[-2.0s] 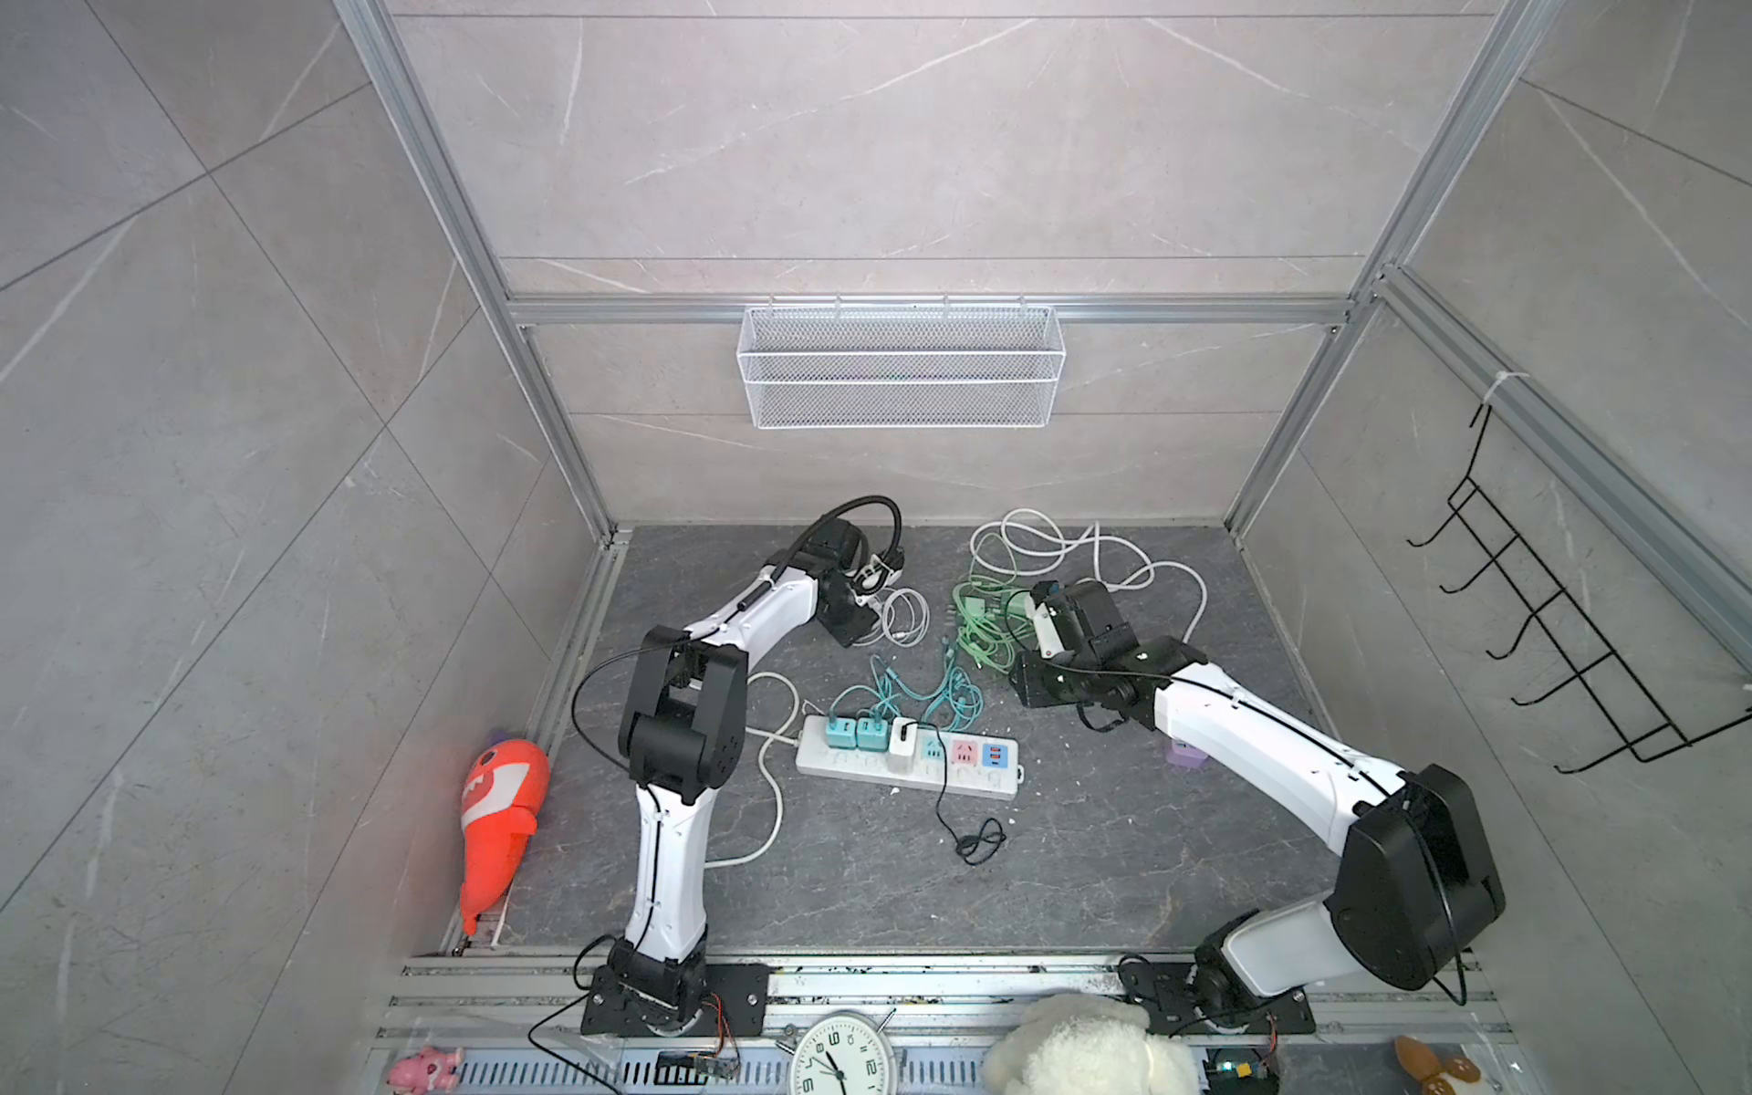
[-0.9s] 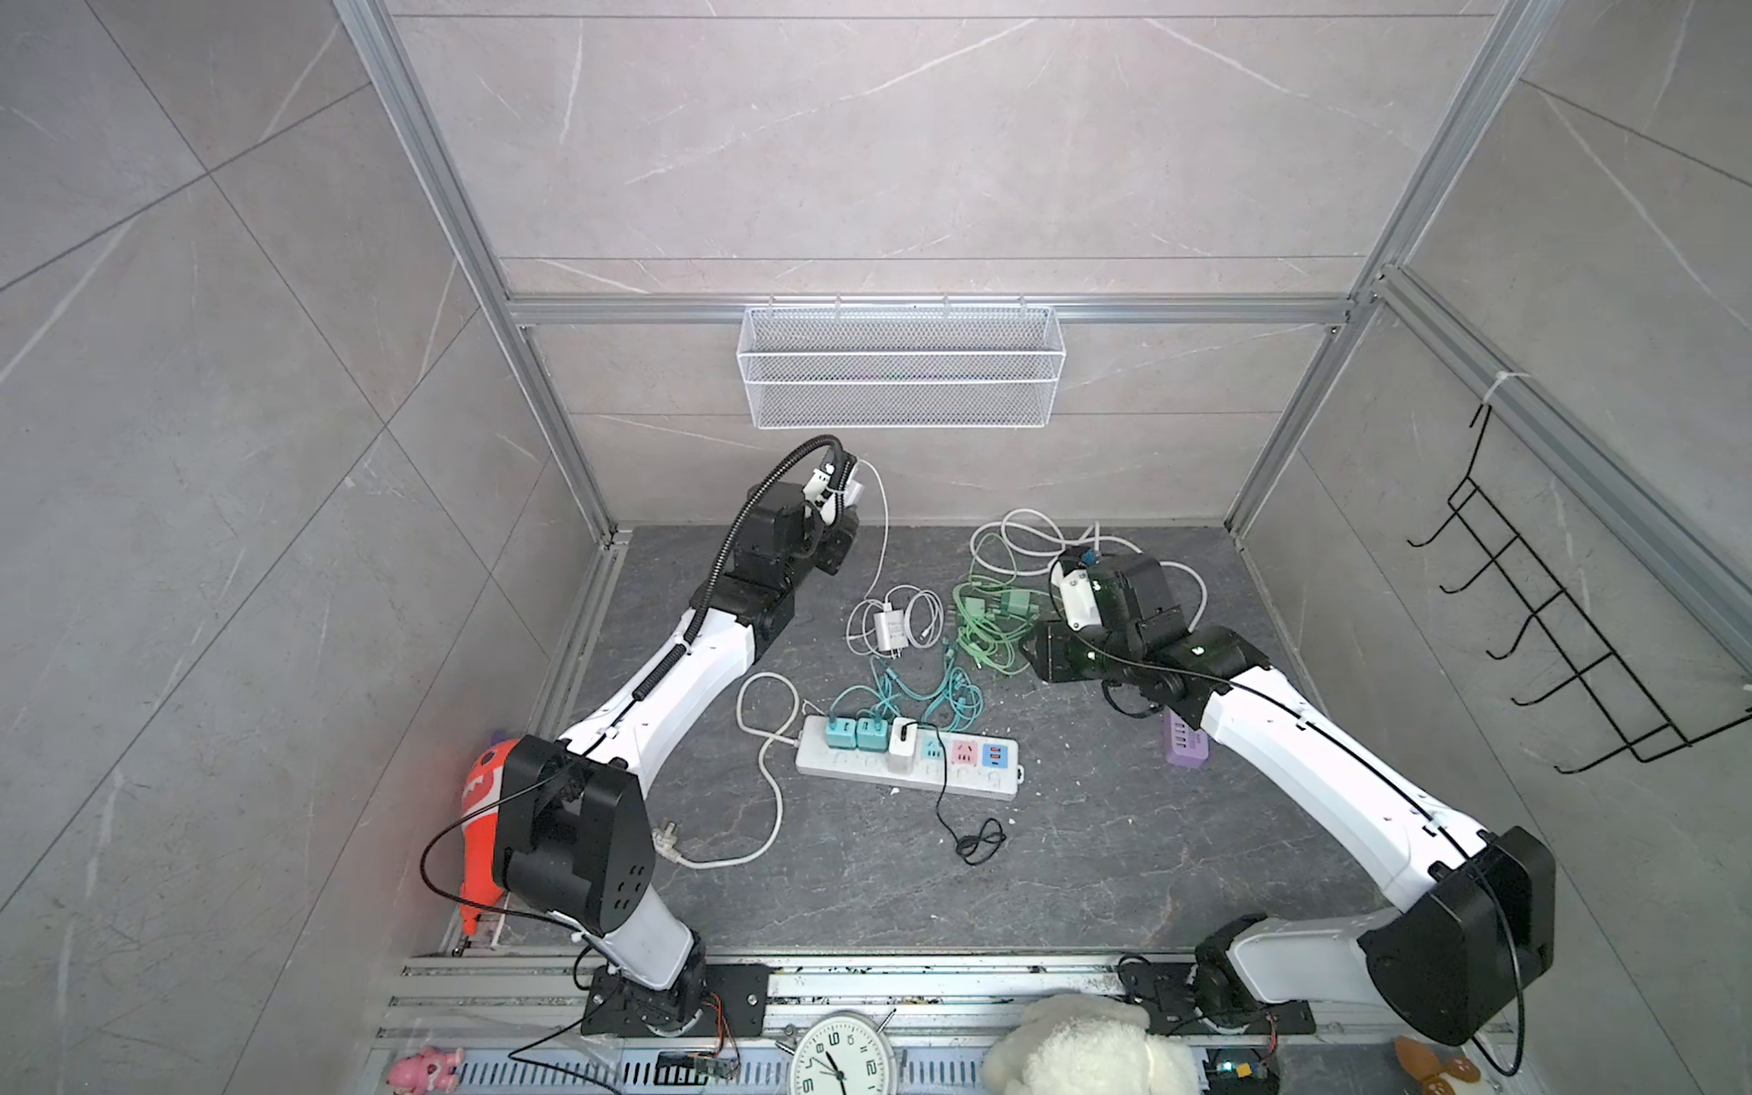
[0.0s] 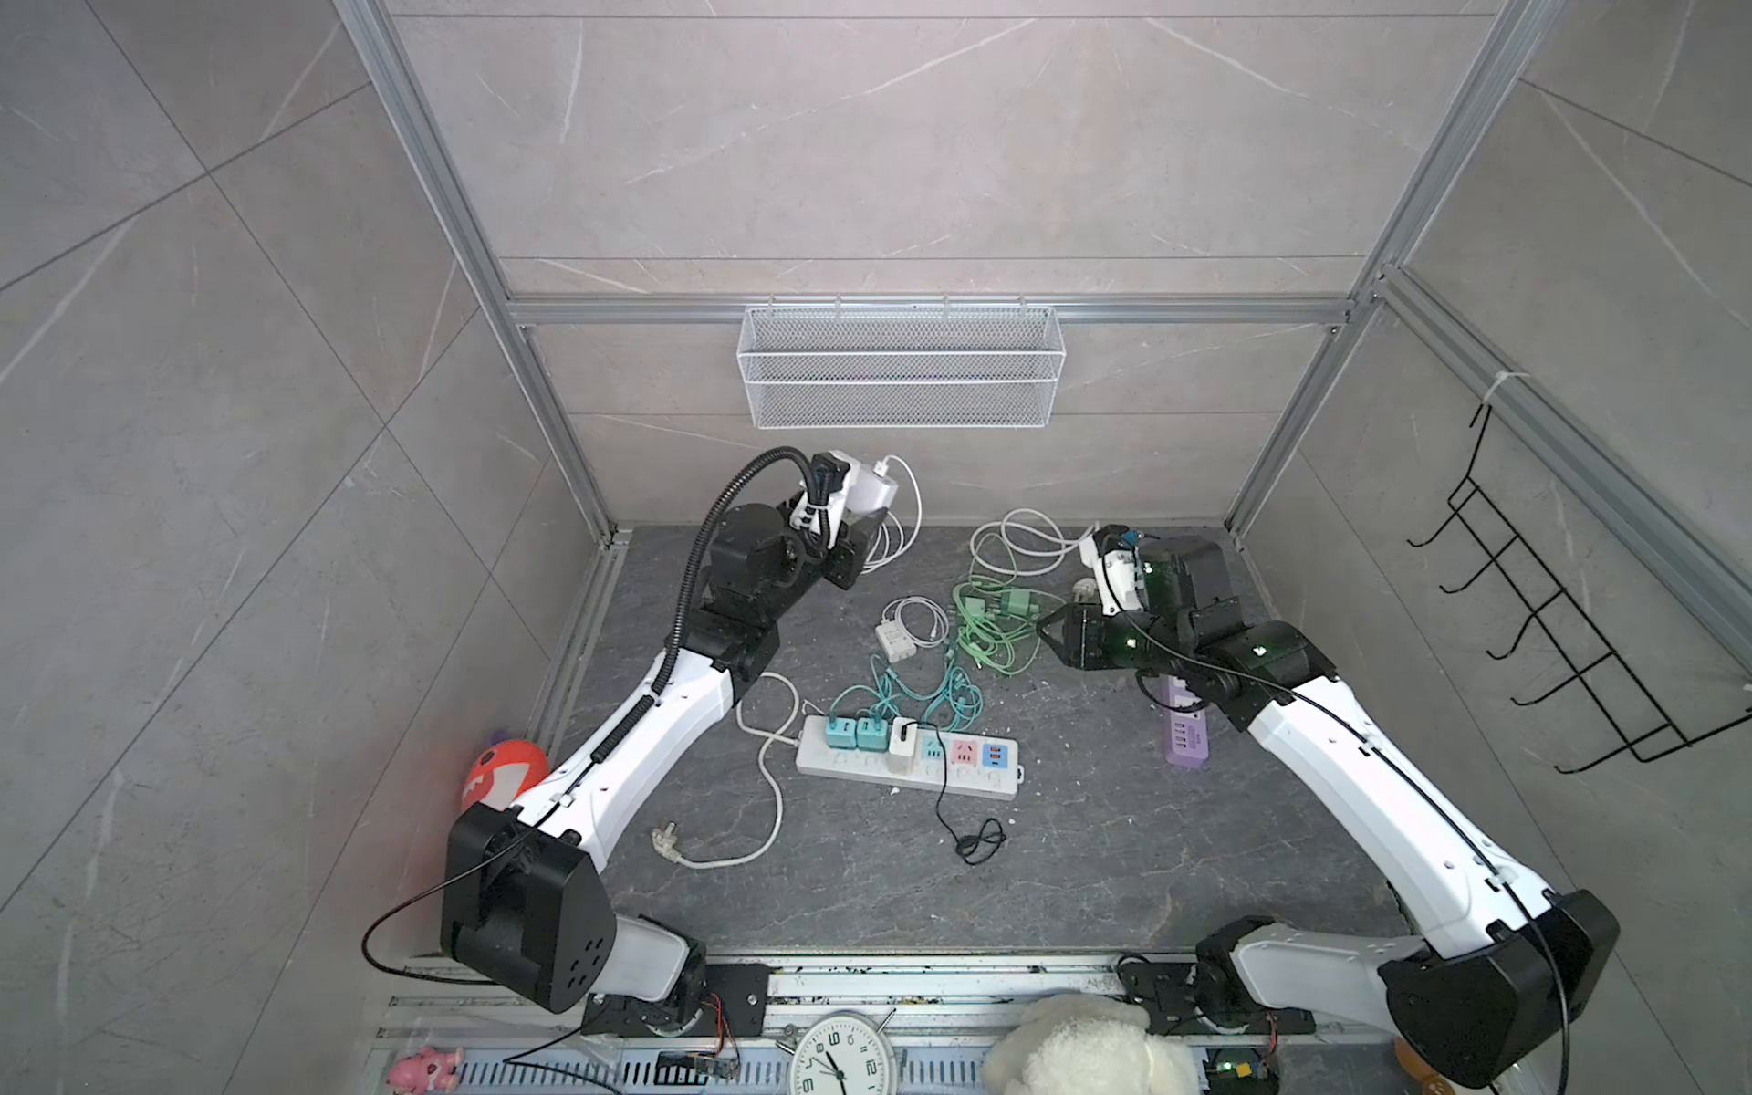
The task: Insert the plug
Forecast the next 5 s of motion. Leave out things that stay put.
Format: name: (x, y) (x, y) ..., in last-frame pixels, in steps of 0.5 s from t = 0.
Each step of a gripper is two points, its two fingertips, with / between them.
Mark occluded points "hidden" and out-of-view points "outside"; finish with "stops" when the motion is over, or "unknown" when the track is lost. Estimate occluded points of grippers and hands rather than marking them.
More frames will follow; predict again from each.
white charger with coiled cable: (871, 490) (955, 552) (1029, 600) (1037, 612) (1038, 619) (1039, 623) (1045, 627) (1058, 656) (1073, 697) stops
robot's left gripper: (852, 492)/(885, 512) (979, 577)/(1004, 605) (1013, 596)/(1035, 627) (1024, 606)/(1045, 637) (1027, 608)/(1048, 640) (1030, 611)/(1051, 644) (1004, 587)/(1039, 635) (890, 578)/(938, 614) (893, 732)/(923, 756) (923, 824)/(956, 848) (945, 808)/(979, 826)
robot's right gripper: (1037, 629)/(1063, 628) (1057, 601)/(1076, 608) (1055, 583)/(1073, 593) (1051, 592)/(1071, 602) (1032, 605)/(1054, 612) (1034, 616)/(1048, 619) (1039, 618)/(1054, 622) (1059, 645)/(1075, 647) (1067, 684)/(1085, 686) stops

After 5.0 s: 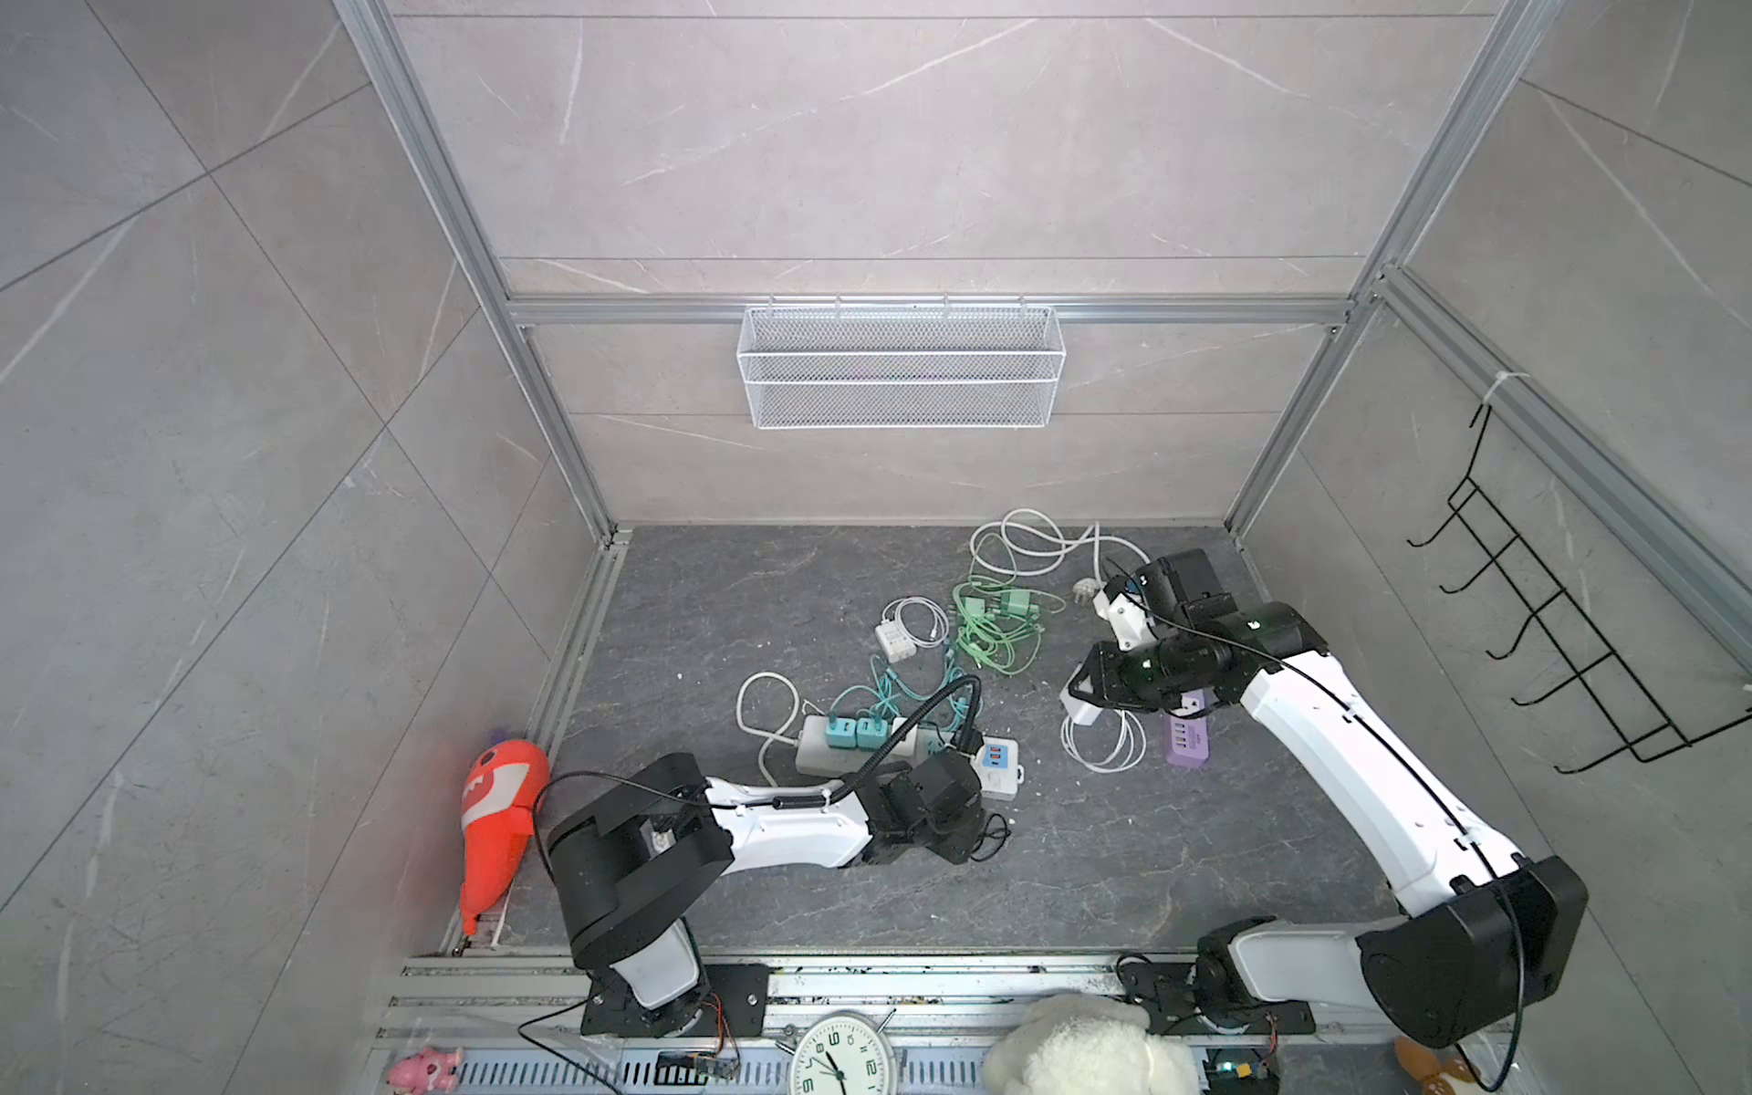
white charger with coiled cable: (1081, 706) (1092, 717) (1091, 735) (1039, 759) (984, 780) (972, 772) hidden hidden hidden hidden hidden
thin black cable: (983, 827) (979, 765) (960, 698) (930, 687) (923, 687) hidden hidden hidden hidden hidden hidden
robot's left gripper: (947, 808)/(980, 826) (976, 804)/(978, 805) (946, 671)/(948, 671) (912, 666)/(916, 666) (887, 662)/(898, 660) (871, 671)/(908, 665) (860, 663)/(906, 655) (845, 664)/(893, 656) (830, 666)/(879, 657) (801, 672)/(853, 661) (793, 667)/(846, 656)
robot's right gripper: (1074, 691)/(1092, 693) (1077, 691)/(1096, 693) (1086, 724)/(1106, 725) (1027, 745)/(1047, 746) (968, 765)/(988, 766) (953, 753)/(972, 755) (930, 737)/(950, 739) stops

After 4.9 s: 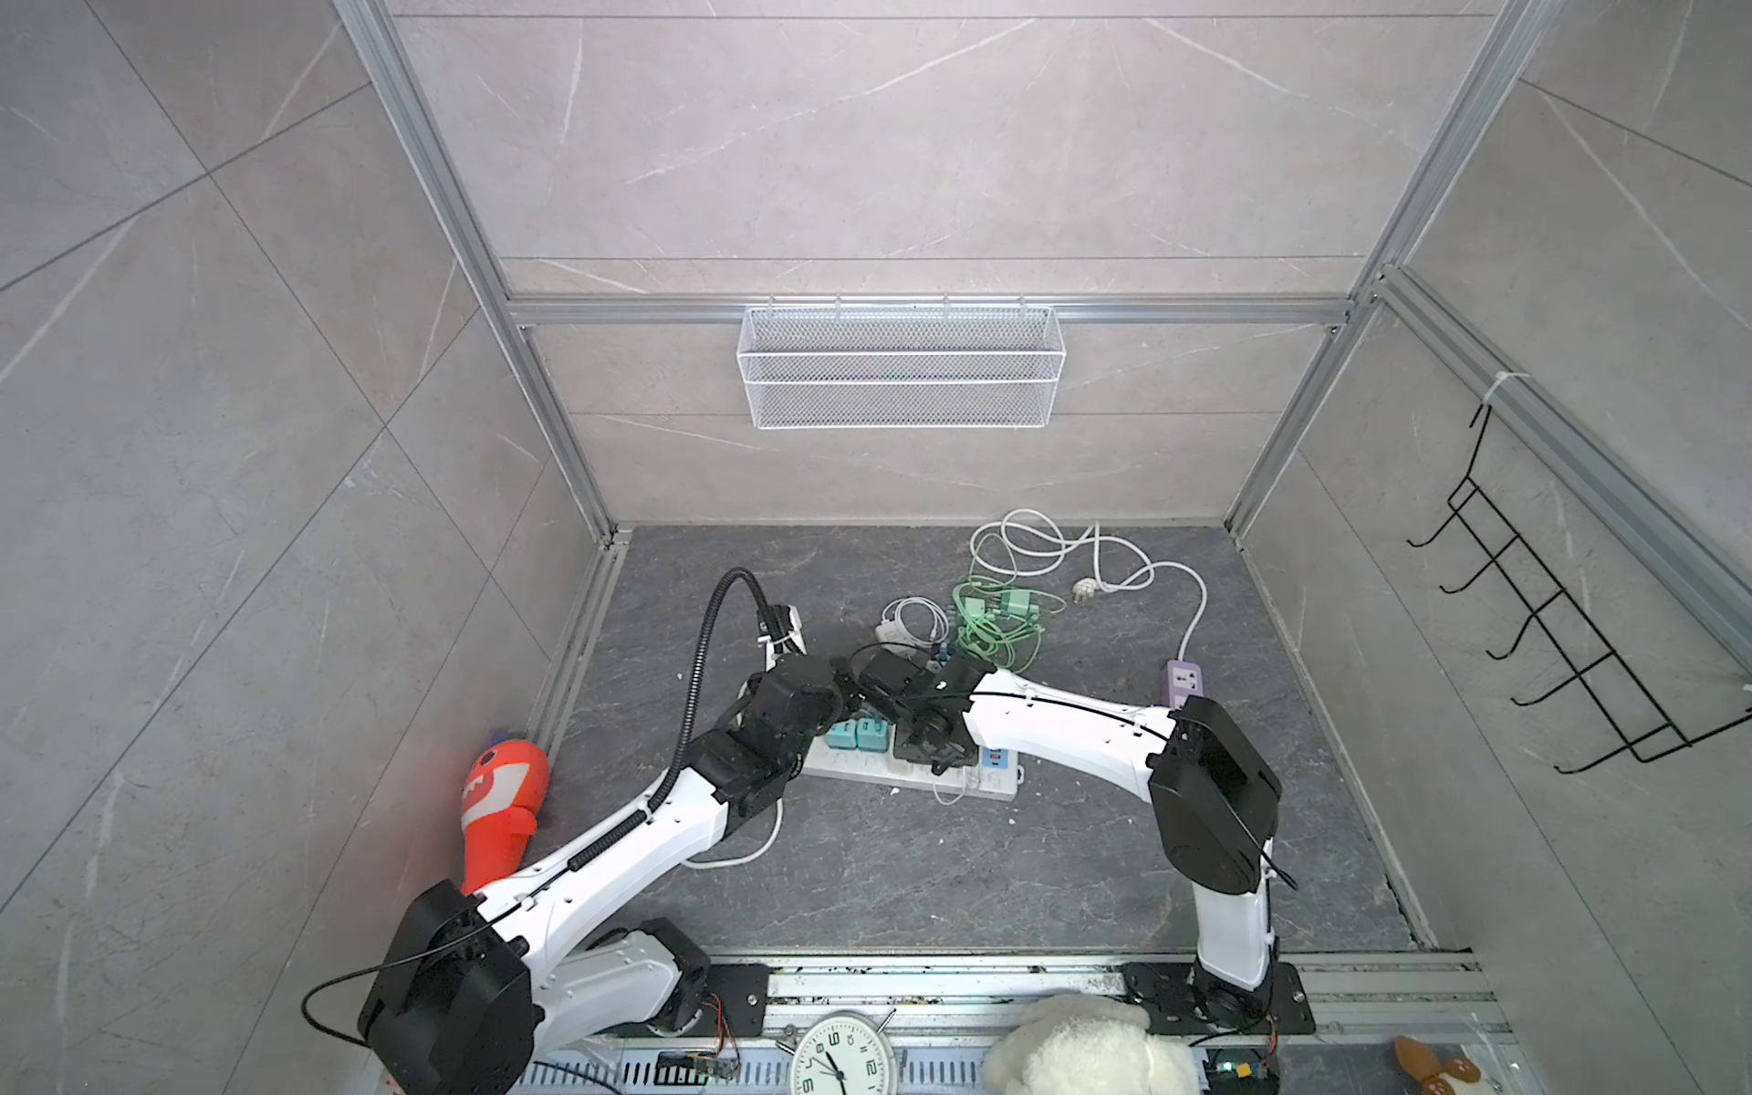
robot's left gripper: (795, 670)/(848, 659) (792, 670)/(845, 659) (785, 671)/(840, 660) (783, 668)/(838, 657) (781, 675)/(837, 665) (791, 671)/(847, 661) (840, 663)/(895, 668) (948, 673)/(995, 708) (963, 703)/(993, 751) (951, 712)/(968, 746) (960, 730)/(963, 736)
robot's right gripper: (926, 747)/(945, 749) (926, 752)/(946, 754) (926, 756)/(945, 759) (925, 753)/(944, 755) (922, 760)/(952, 763) (915, 758)/(948, 760) (940, 739)/(975, 741) (1048, 730)/(1082, 737) (1074, 733)/(1107, 743) (1092, 732)/(1124, 744) (1099, 732)/(1131, 745)

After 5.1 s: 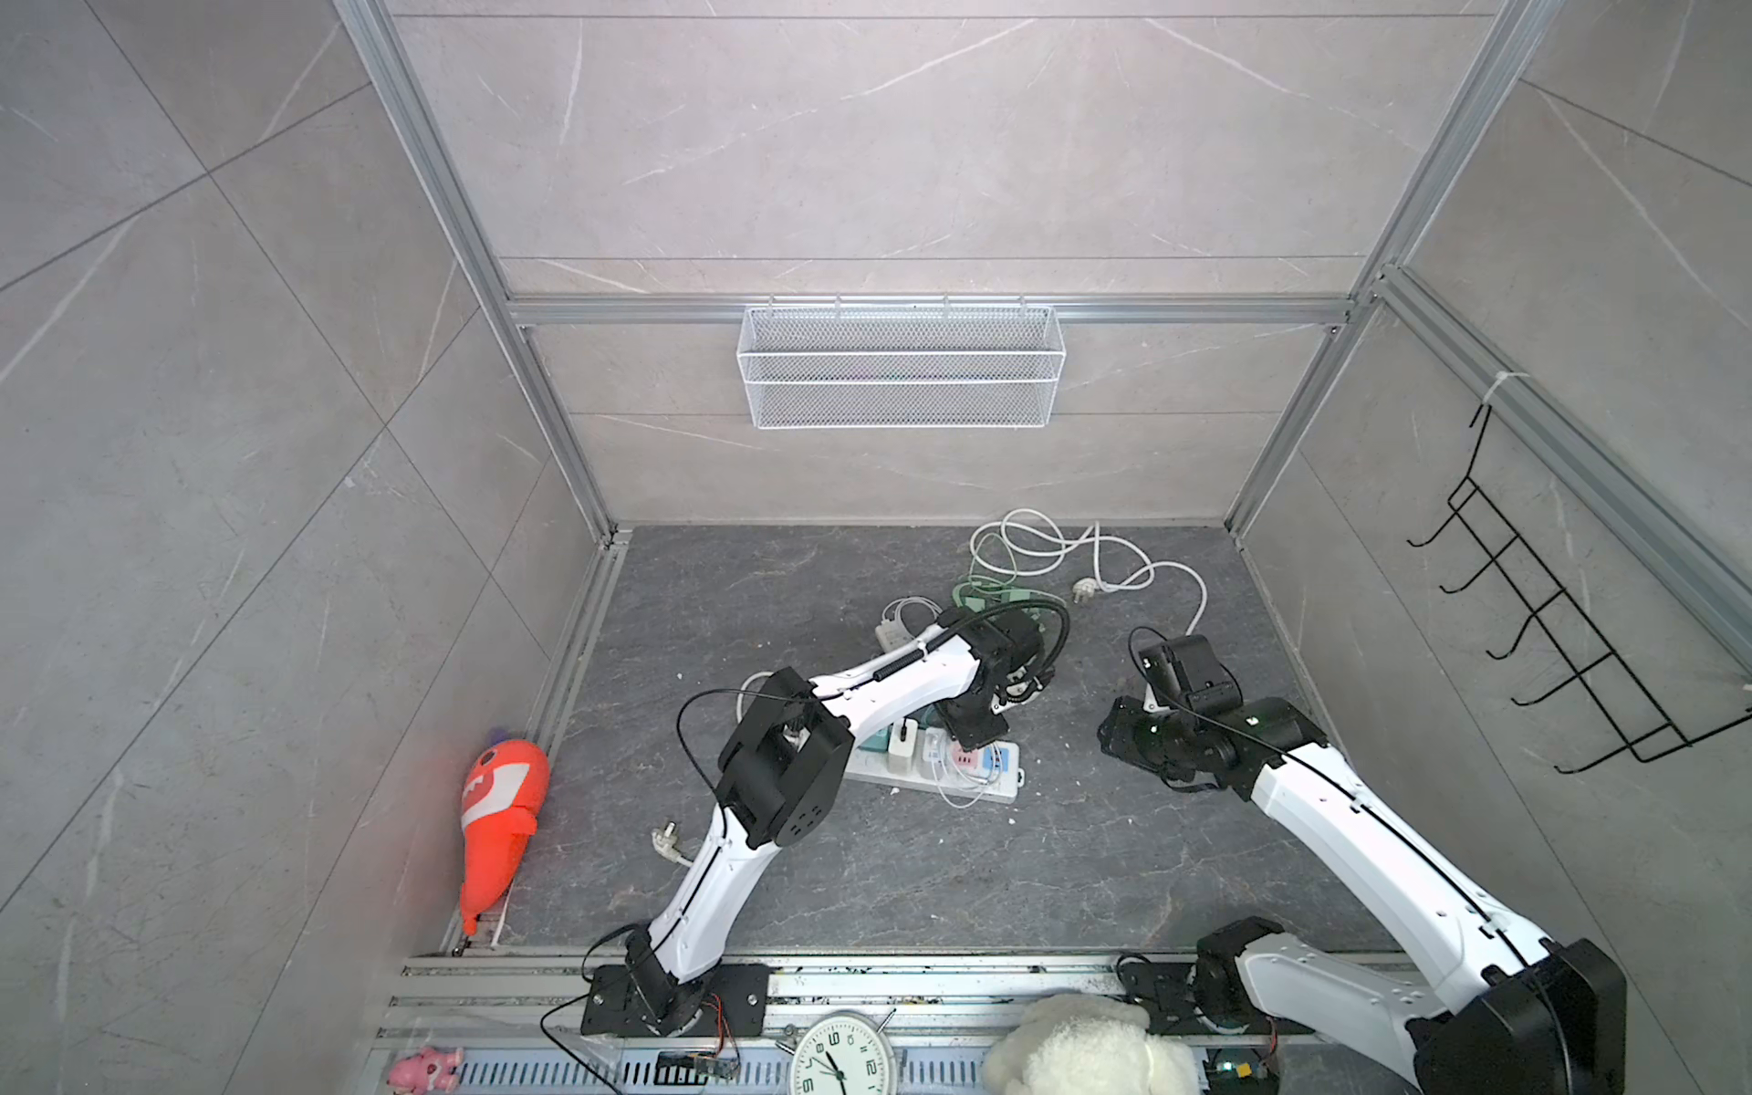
robot's left gripper: (962, 732)/(964, 736) (934, 667)/(937, 670) (848, 637)/(856, 639) (836, 664)/(856, 666) (839, 668)/(877, 670) (838, 679)/(877, 681) (835, 682)/(874, 686) (834, 666)/(874, 668) (837, 668)/(878, 670) (881, 664)/(919, 664) (912, 658)/(952, 665)
robot's right gripper: (1099, 732)/(1131, 745) (1083, 732)/(1112, 745) (1050, 700)/(1076, 711) (996, 652)/(1020, 660) (907, 608)/(931, 609) (866, 627)/(893, 622) (877, 639)/(906, 632) (879, 647)/(907, 639) (883, 646)/(909, 640) (906, 603)/(933, 599) (966, 634)/(995, 632)

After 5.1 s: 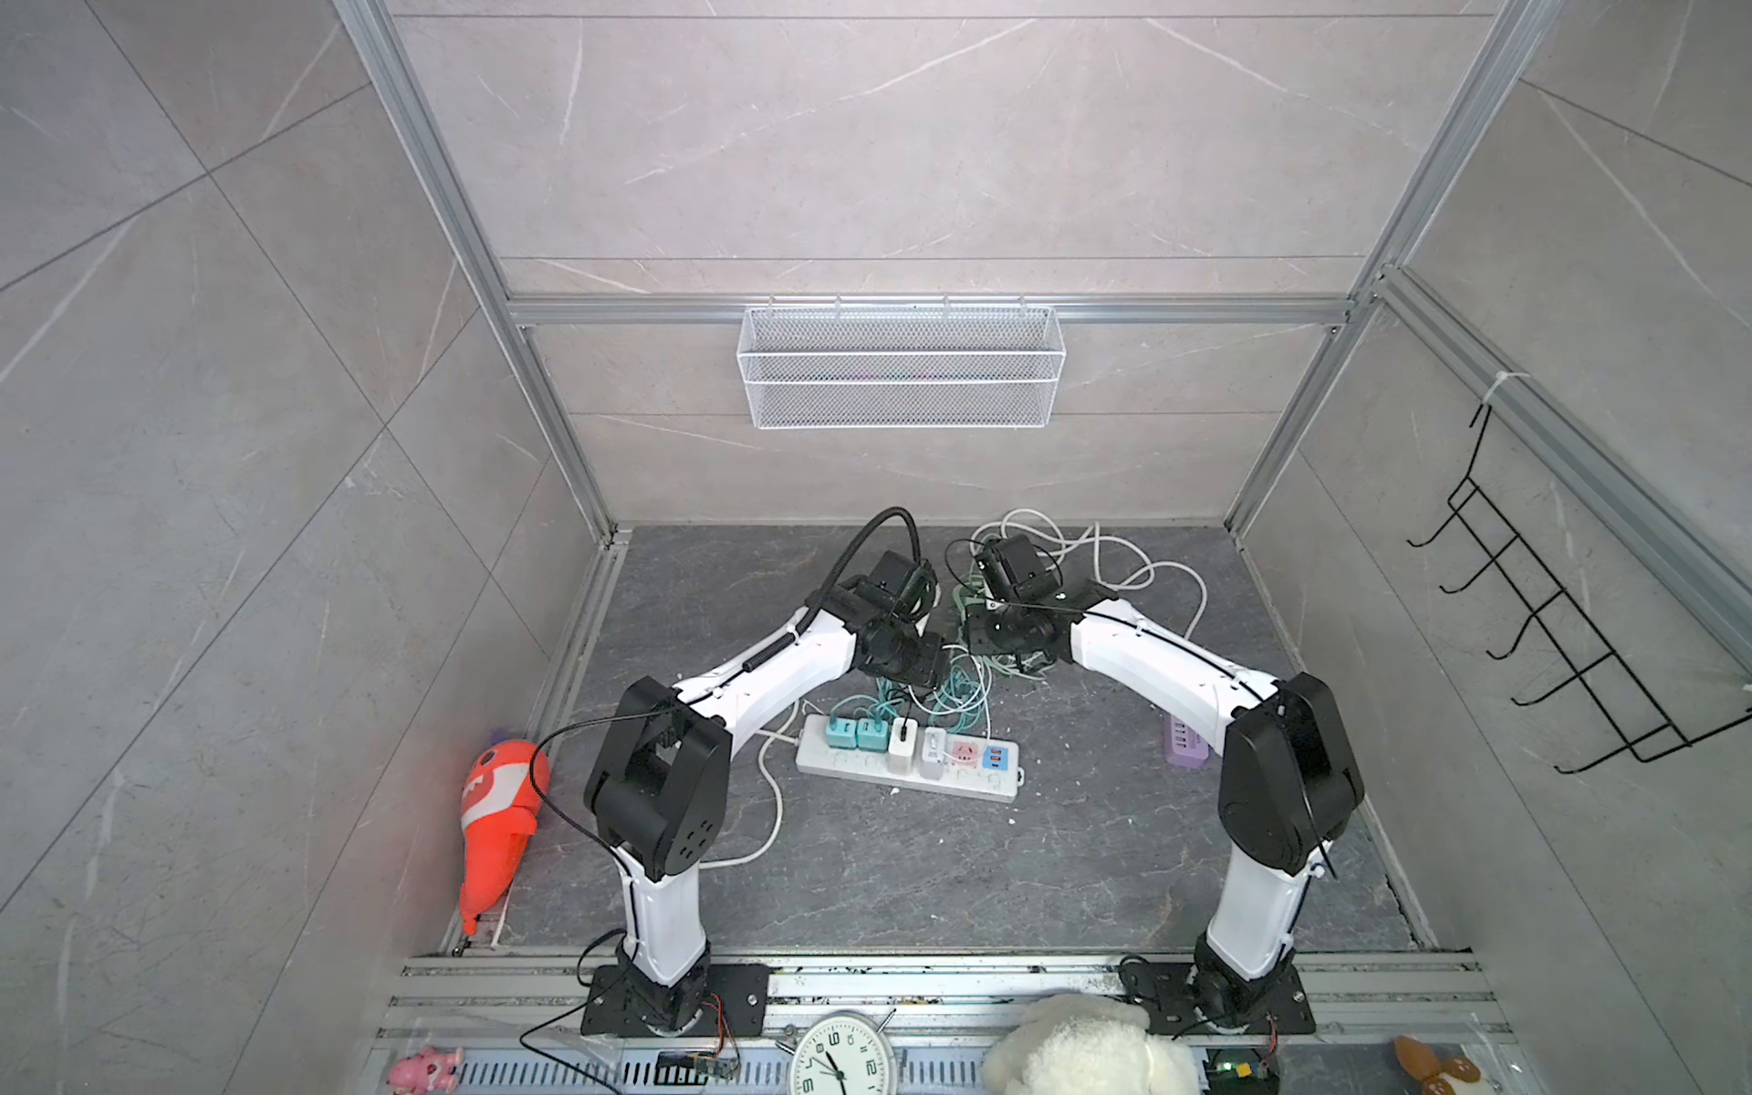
white charger with coiled cable: hidden hidden hidden hidden (1036, 634) (1026, 629) (1020, 616) (1015, 612) stops
robot's left gripper: (908, 665)/(948, 674) (910, 680)/(942, 698) (929, 703)/(950, 722) (925, 677)/(948, 697) (947, 653)/(978, 674) (981, 667)/(1012, 685) (997, 646)/(1028, 661) (999, 639)/(1026, 650) (1001, 630)/(1024, 639) stops
robot's right gripper: (968, 632)/(997, 630) (997, 617)/(1026, 619) (998, 627)/(1026, 631) (1010, 629)/(1039, 634) (1028, 651)/(1056, 658) (1016, 645)/(1041, 653) (1011, 629)/(1034, 638) (1007, 624)/(1029, 635) stops

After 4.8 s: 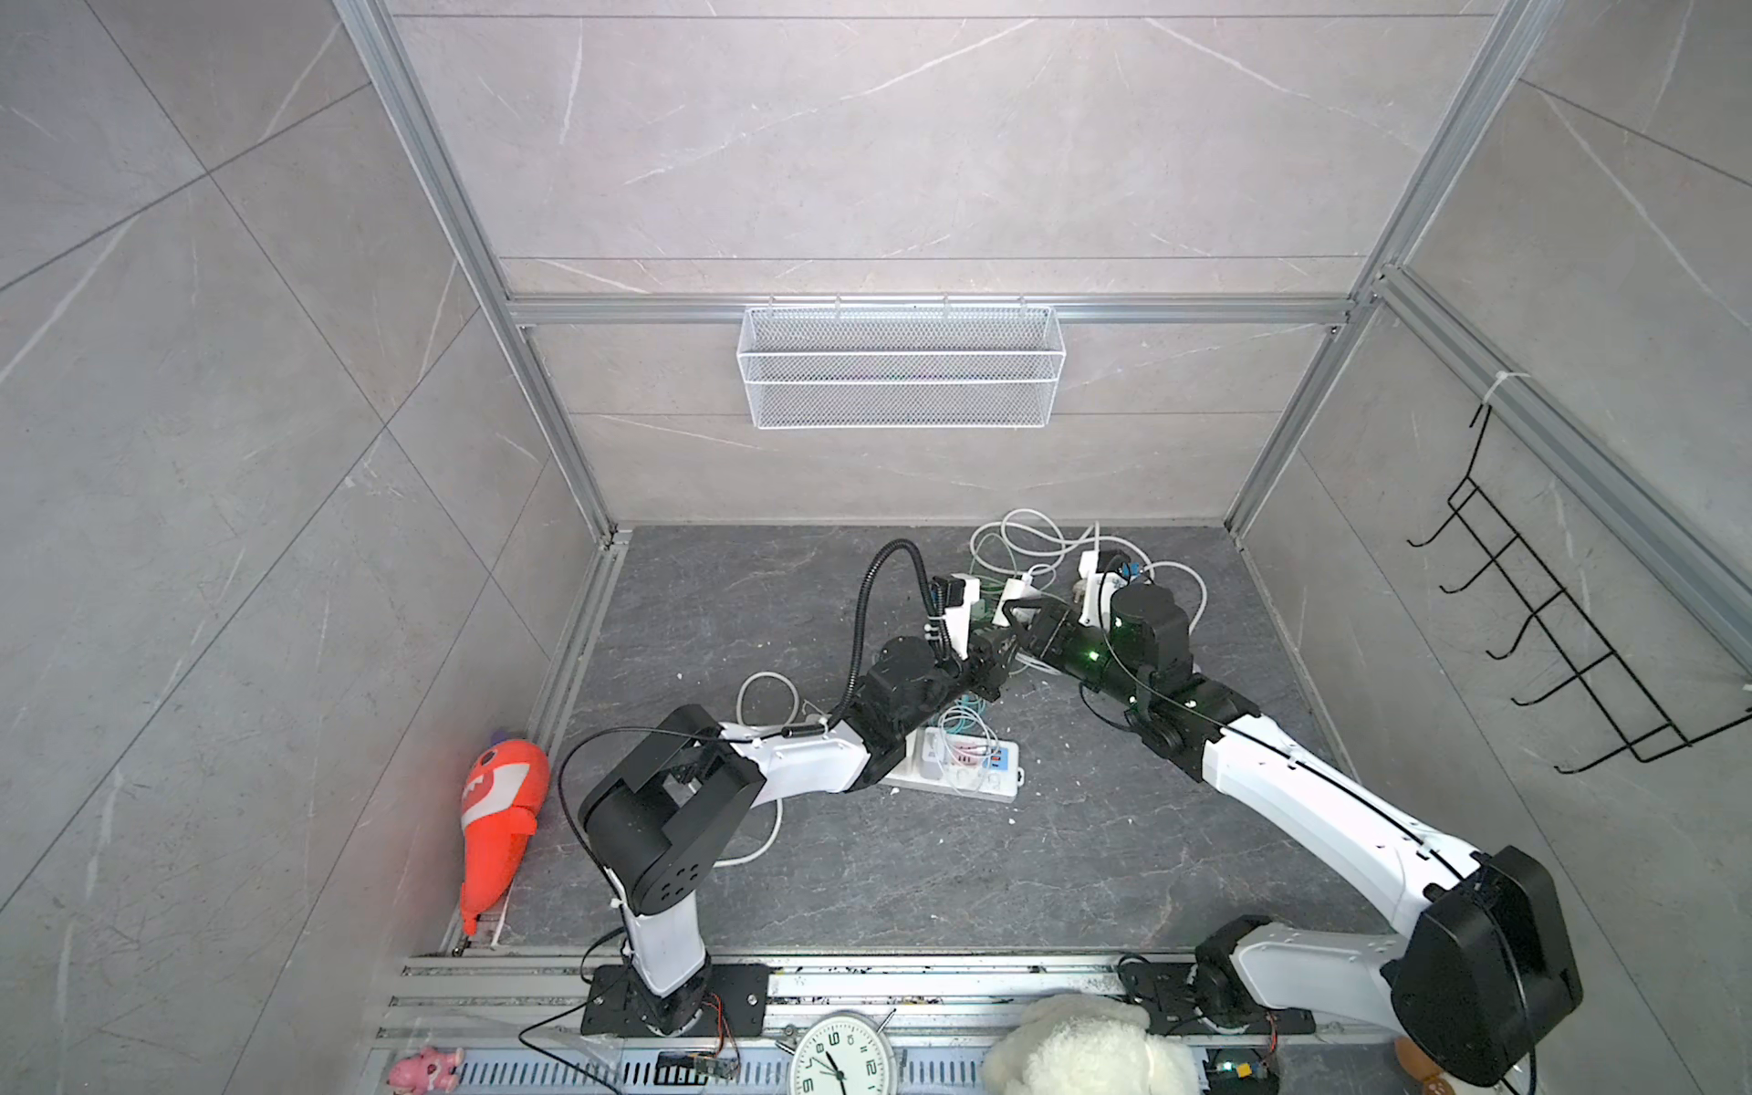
white charger with coiled cable: (1013, 600) (1011, 605) (1006, 623) (1015, 653) (1023, 665) (1028, 672) (1033, 676) (1038, 679) (1043, 679) (1057, 681) (1076, 690)
robot's left gripper: (1010, 618)/(1025, 624) (1006, 623)/(1022, 631) (996, 633)/(1011, 644) (1001, 658)/(1013, 675) (1015, 669)/(1026, 687) (1019, 671)/(1029, 689) (1025, 676)/(1035, 694) (1029, 675)/(1039, 693) (1021, 665)/(1040, 696) (996, 648)/(1024, 685) (928, 652)/(963, 680)
robot's right gripper: (1004, 609)/(1023, 620) (1005, 616)/(1025, 627) (1015, 633)/(1040, 645) (1045, 613)/(1069, 629) (1033, 646)/(1057, 665) (1038, 653)/(1063, 674) (1036, 655)/(1063, 678) (1038, 668)/(1056, 684) (1038, 668)/(1053, 681) (1069, 651)/(1084, 661) (1075, 685)/(1092, 688)

